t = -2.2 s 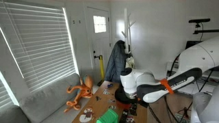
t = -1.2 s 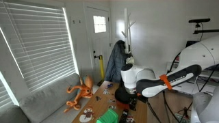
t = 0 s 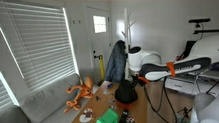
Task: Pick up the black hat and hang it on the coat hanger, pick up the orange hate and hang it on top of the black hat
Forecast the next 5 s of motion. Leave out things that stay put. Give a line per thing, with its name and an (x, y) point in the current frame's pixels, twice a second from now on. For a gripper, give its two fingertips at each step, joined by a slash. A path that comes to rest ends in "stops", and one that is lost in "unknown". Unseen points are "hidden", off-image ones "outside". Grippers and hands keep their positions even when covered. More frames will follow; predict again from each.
black hat: (126, 92) (126, 92) (126, 92) (126, 92) (126, 91) (127, 91) (127, 87) (127, 81) (128, 75) (125, 65) (121, 55)
gripper: (142, 82)/(134, 89) (138, 80)/(130, 84) (138, 81)/(129, 83) (135, 83)/(128, 83) (131, 84)/(129, 84) (130, 84)/(129, 84) (129, 78)/(129, 78) (129, 67)/(128, 67) (129, 65)/(128, 65) (128, 60)/(128, 60) (125, 48)/(125, 48)

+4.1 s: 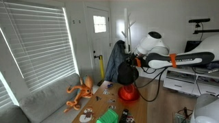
black hat: (128, 73) (124, 63) (120, 52) (119, 44) (120, 41) (122, 38) (124, 37) (124, 40) stops
gripper: (129, 65)/(128, 65) (128, 57)/(127, 57) (123, 45)/(123, 45) (120, 36)/(119, 36) (122, 28)/(121, 29) (125, 29)/(125, 29) (126, 32)/(126, 32) (129, 34)/(124, 34) (128, 39)/(120, 39) (129, 52)/(120, 52) (135, 64)/(126, 65)

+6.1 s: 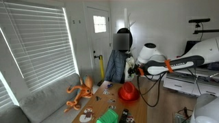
shiny red-orange hat: (129, 92) (129, 92) (129, 92) (128, 92) (129, 90) (125, 78) (120, 68) (118, 65) (118, 60) (117, 53) (117, 46)
gripper: (139, 75)/(130, 75) (140, 81)/(131, 81) (137, 84)/(129, 84) (133, 86)/(130, 86) (131, 84)/(131, 84) (128, 72)/(127, 72) (122, 61)/(122, 61) (120, 58)/(120, 59) (120, 55)/(120, 55) (118, 47)/(118, 47) (119, 41)/(119, 41)

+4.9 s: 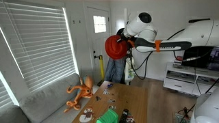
shiny red-orange hat: (116, 47) (119, 43) (121, 40) stops
gripper: (119, 42)/(118, 42) (121, 37)/(120, 37) (124, 37)/(123, 37) (126, 37)/(125, 38) (126, 36)/(126, 36) (125, 36)/(125, 36) (126, 36)/(125, 36) (127, 36)/(124, 38) (129, 36)/(121, 40) (128, 38)/(120, 42) (127, 39)/(119, 41)

